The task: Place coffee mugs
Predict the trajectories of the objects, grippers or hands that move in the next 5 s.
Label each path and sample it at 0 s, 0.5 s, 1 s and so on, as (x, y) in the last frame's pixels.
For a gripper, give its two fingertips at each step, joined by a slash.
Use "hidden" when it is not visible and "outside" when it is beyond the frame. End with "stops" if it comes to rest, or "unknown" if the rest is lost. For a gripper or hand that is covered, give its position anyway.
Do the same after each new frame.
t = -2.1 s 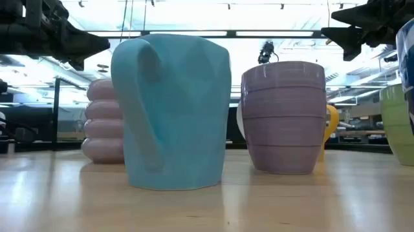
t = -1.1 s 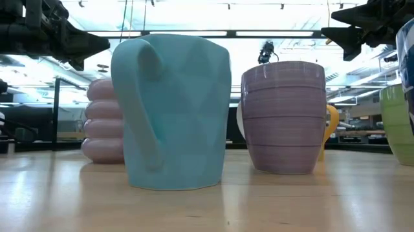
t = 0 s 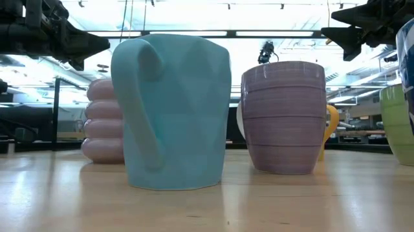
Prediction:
robot's left gripper: (110, 45)/(109, 42) (110, 41)/(109, 38) (109, 40)/(108, 35) (121, 44)/(120, 39) (139, 53)/(139, 51) (124, 47)/(119, 44) (125, 57)/(123, 54) (124, 62)/(122, 49) (157, 63)/(148, 54) (139, 84)/(126, 72) (102, 86)/(90, 70)
robot's right gripper: (330, 16)/(321, 30) (331, 13)/(321, 28) outside/(325, 12) (328, 4)/(320, 23) (308, 31)/(305, 46) (296, 29)/(290, 43) (267, 45)/(267, 54) (261, 46)/(262, 53) stops

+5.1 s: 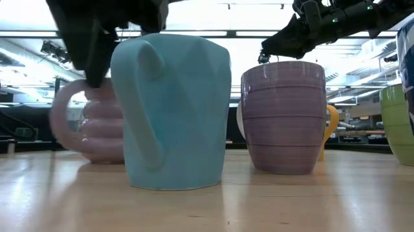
pink ribbed bubble mug: (105, 121) (94, 121) (92, 121) (92, 121) (94, 121) (97, 121) (98, 121) (98, 121) (99, 121) (102, 122) (106, 110)
robot's left gripper: (91, 88)/(79, 71) (44, 84)/(29, 68) (47, 94)/(31, 85) (45, 111)/(32, 111) (50, 106)/(39, 110) (71, 96)/(64, 104) (56, 89)/(47, 96) (114, 76)/(123, 72) (120, 87)/(131, 82) (124, 106)/(131, 105) (88, 102)/(87, 101)
robot's right gripper: (261, 44)/(262, 50) (261, 43)/(262, 49) (261, 43)/(261, 48) (260, 36)/(260, 42) (260, 36)/(260, 42) (260, 36)/(260, 42) (260, 37)/(260, 43) stops

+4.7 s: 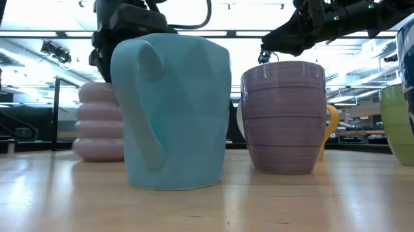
pink ribbed bubble mug: (103, 122) (108, 102) (120, 88) hidden (199, 124) (201, 126) stops
robot's left gripper: (124, 107)/(125, 106) (64, 90)/(61, 90) (110, 75)/(108, 75) (147, 92)/(145, 92) (172, 98)/(171, 98) (189, 103)/(188, 103) (189, 105)/(189, 105) (183, 106)/(183, 106) (182, 106)/(181, 106) (183, 104)/(180, 104) (180, 88)/(178, 87)
robot's right gripper: (262, 39)/(261, 46) (262, 39)/(261, 46) (261, 34)/(260, 41) (262, 32)/(261, 42) (265, 43)/(264, 52) (266, 46)/(265, 54) (266, 45)/(265, 54) (267, 42)/(266, 52) (266, 39)/(265, 49) stops

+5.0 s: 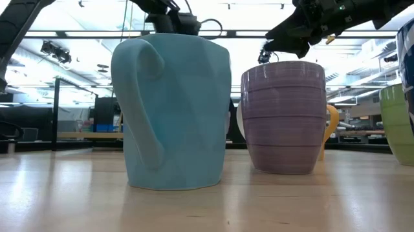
robot's left gripper: (180, 88)/(178, 87) (160, 104)/(159, 101) (159, 116)/(161, 116) (164, 121)/(167, 123) (167, 117)/(172, 119) (170, 120)/(176, 120) (173, 121)/(179, 122) (179, 120)/(185, 121) (173, 118)/(179, 119) (161, 107)/(165, 104) (171, 73)/(172, 66)
robot's right gripper: (265, 37)/(264, 47) (266, 33)/(264, 43) (265, 31)/(264, 42) (265, 29)/(263, 40) (265, 29)/(263, 40) (264, 28)/(263, 39) (264, 27)/(263, 38) (264, 26)/(263, 38) (264, 26)/(263, 38) (263, 30)/(262, 40) (255, 46)/(254, 55)

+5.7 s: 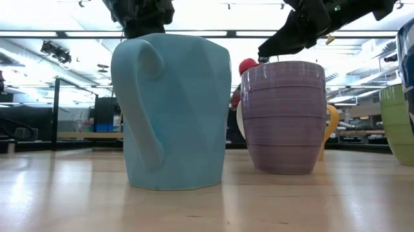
robot's left gripper: (169, 69)/(172, 57) (176, 74)/(180, 63) (188, 85)/(185, 79) (195, 87)/(190, 83) (192, 99)/(189, 99) (179, 99)/(179, 99) (167, 83)/(166, 83) (179, 83)/(178, 83) (182, 89)/(181, 89) (182, 95)/(181, 95) (184, 95)/(182, 95)

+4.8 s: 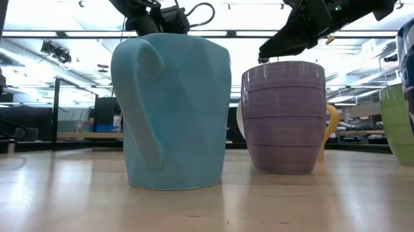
robot's left gripper: (183, 95)/(182, 95) (184, 95)/(181, 96) (185, 94)/(179, 97) (183, 80)/(177, 83) (170, 75)/(167, 75) (165, 101)/(165, 101) (171, 110)/(172, 110) (185, 97)/(186, 97) (170, 104)/(170, 108) (170, 103)/(170, 107) (173, 99)/(174, 103)
robot's right gripper: (260, 51)/(259, 55) (260, 51)/(259, 55) (260, 51)/(259, 55) (260, 47)/(260, 52) (264, 41)/(264, 46) (265, 44)/(265, 49) (265, 43)/(265, 49) (265, 43)/(265, 49) stops

